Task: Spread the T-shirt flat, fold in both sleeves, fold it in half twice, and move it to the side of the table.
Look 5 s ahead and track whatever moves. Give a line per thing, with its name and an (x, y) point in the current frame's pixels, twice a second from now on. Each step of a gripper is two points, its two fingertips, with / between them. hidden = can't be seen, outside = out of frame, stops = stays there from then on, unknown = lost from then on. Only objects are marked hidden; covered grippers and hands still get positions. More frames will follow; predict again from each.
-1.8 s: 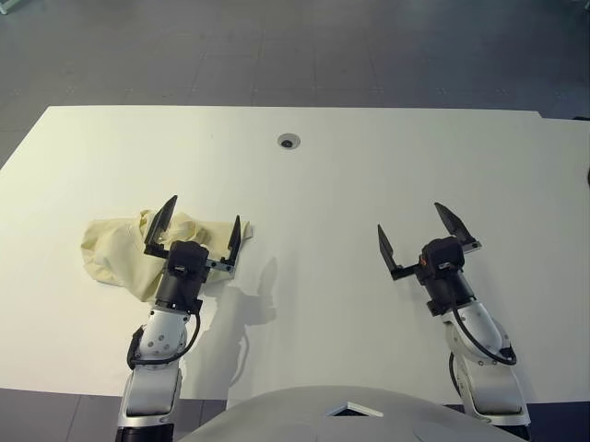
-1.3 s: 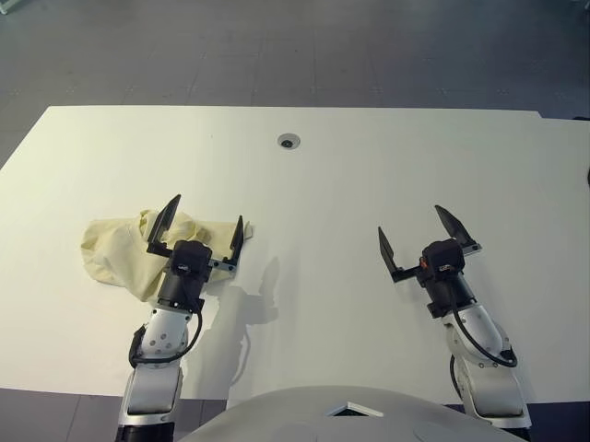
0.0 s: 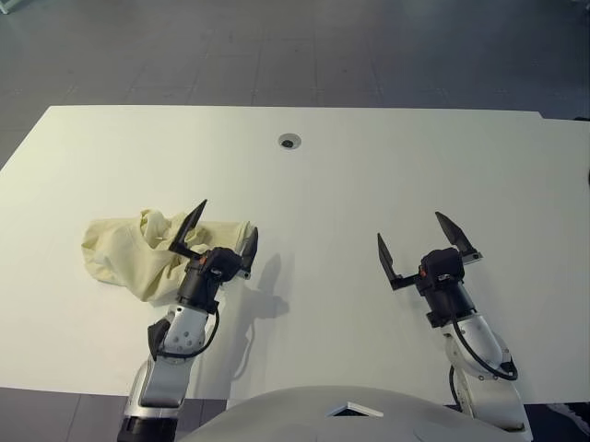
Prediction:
pale yellow T-shirt: (159, 251) (160, 251) (178, 251) (224, 251) (267, 253) (288, 256) (289, 258) (307, 269) (325, 280) (315, 298) (305, 316)
left gripper: (206, 199)/(256, 227) (212, 185)/(245, 221) (230, 180)/(253, 222) (269, 190)/(293, 227) (306, 196)/(336, 229) (316, 177)/(351, 213) (221, 75)/(271, 120) (232, 140)/(260, 186) (242, 204)/(250, 253) (216, 221)/(225, 270) (190, 237)/(200, 288)
right gripper: (378, 233)/(435, 212) (377, 232)/(435, 212) (375, 230)/(433, 212) (383, 221)/(443, 205) (402, 204)/(467, 194) (404, 203)/(469, 192) (366, 239)/(413, 213) (374, 248)/(405, 212) (382, 257)/(396, 212) (380, 285)/(391, 236) (379, 314)/(385, 260)

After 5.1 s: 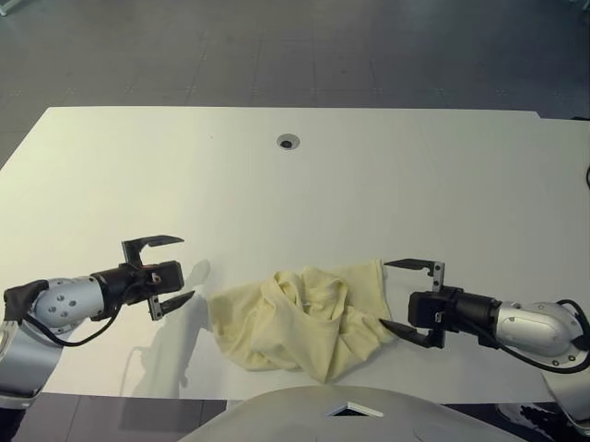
left gripper: (184, 240)/(195, 291) (226, 202)/(241, 253) (272, 250)/(270, 288) (280, 271)/(279, 285) (280, 277)/(280, 283) (270, 272)/(269, 275) (253, 298)/(252, 302) (248, 330)/(247, 334) (250, 341)/(249, 346) (252, 343)/(251, 348) (250, 330)/(249, 335)
right gripper: (379, 320)/(383, 264) (385, 277)/(405, 223) (359, 295)/(376, 239) (358, 302)/(374, 246) (358, 303)/(375, 247) (361, 300)/(377, 246) (360, 302)/(366, 244) (353, 299)/(343, 244) (338, 291)/(320, 251) (319, 287)/(308, 270) (315, 277)/(312, 273)

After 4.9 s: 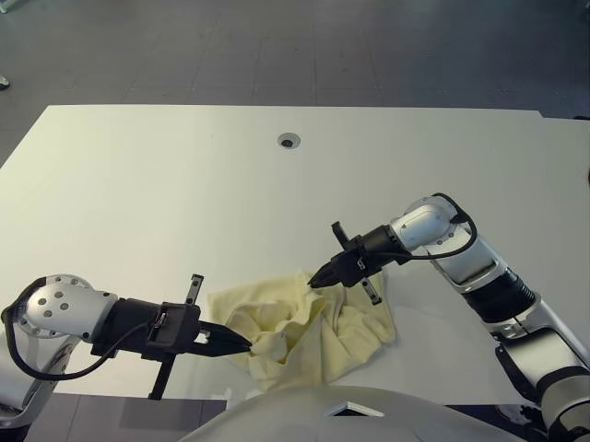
pale yellow T-shirt: (303, 326) (299, 294) (294, 262) (291, 181) (307, 92) (240, 110) (255, 147) (265, 199) (269, 224) (263, 218) (262, 216)
left gripper: (253, 344)/(251, 349) (241, 274)/(240, 278) (229, 203)/(228, 207) (227, 89)/(226, 93) outside outside (277, 116)/(277, 120) (258, 222)/(257, 225) (237, 251)/(237, 255) (214, 166)/(214, 170) (211, 160)/(211, 165)
right gripper: (311, 287)/(308, 284) (331, 235)/(330, 230) (351, 182)/(352, 177) (377, 107)/(380, 100) outside outside (416, 9)/(419, 4) (398, 101)/(400, 94) (360, 223)/(361, 201) (325, 262)/(330, 218) (292, 242)/(303, 191)

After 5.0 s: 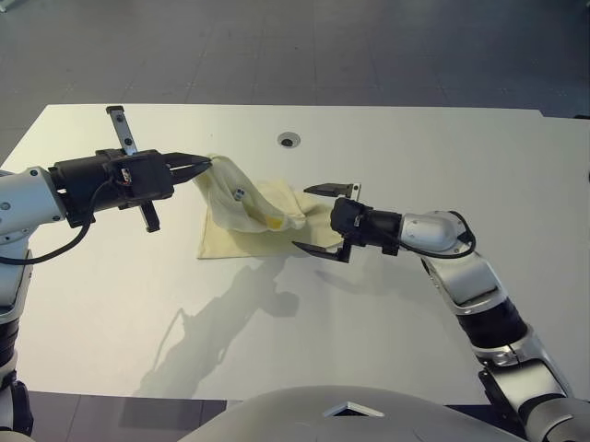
pale yellow T-shirt: (262, 216) (262, 217) (260, 217) (283, 187) (321, 137) (333, 84) (331, 63) (335, 103) (332, 164) (322, 230) (314, 283)
left gripper: (211, 160)/(211, 165) (213, 162)/(213, 167) (211, 163)/(211, 168) (227, 123)/(227, 128) (254, 56)/(254, 60) (250, 8)/(250, 12) outside (266, 73)/(265, 76) (261, 145)/(260, 148) (253, 265)/(252, 269) (245, 348)/(244, 355)
right gripper: (292, 242)/(303, 191) (278, 236)/(283, 211) (285, 223)/(286, 210) (324, 149)/(326, 141) (384, 34)/(391, 29) outside outside (423, 92)/(426, 82) (416, 157)/(416, 148) (405, 265)/(398, 257) (395, 344)/(385, 333)

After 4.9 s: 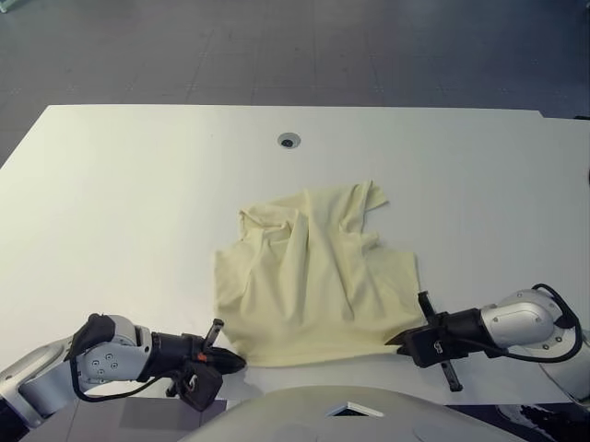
pale yellow T-shirt: (314, 283) (311, 283) (308, 284) (306, 283) (308, 287) (311, 297) (311, 303) stops
left gripper: (246, 362)/(245, 365) (242, 291)/(241, 314) (238, 233)/(236, 273) (233, 222)/(231, 268) (221, 241)/(220, 292) (203, 260)/(200, 312) (200, 234)/(204, 292) (208, 187)/(230, 233) (223, 179)/(251, 209) (238, 192)/(262, 216) (241, 200)/(262, 221)
right gripper: (395, 352)/(384, 344) (391, 311)/(386, 287) (389, 279)/(389, 239) (391, 277)/(392, 231) (407, 288)/(408, 238) (425, 313)/(424, 260) (431, 314)/(433, 261) (416, 264)/(436, 220) (386, 222)/(416, 194) (362, 209)/(390, 190) (356, 207)/(380, 191)

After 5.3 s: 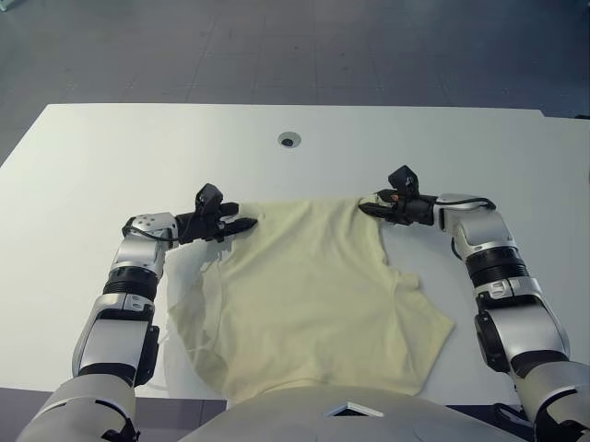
pale yellow T-shirt: (311, 304) (312, 306) (313, 308) (308, 330) (307, 335) stops
left gripper: (240, 206)/(258, 221) (248, 220)/(258, 230) (256, 234)/(257, 239) (246, 312)/(245, 317) (240, 319)/(237, 350) (234, 262)/(242, 312) (237, 262)/(244, 297) (235, 285)/(237, 297) (233, 293)/(233, 296) stops
right gripper: (359, 205)/(376, 192) (366, 205)/(379, 195) (373, 204)/(381, 197) (377, 312)/(379, 306) (386, 330)/(388, 307) (398, 315)/(408, 288) (400, 310)/(406, 299) (403, 307)/(404, 304) (403, 309)/(404, 307) (401, 313)/(405, 304) (396, 325)/(406, 305)

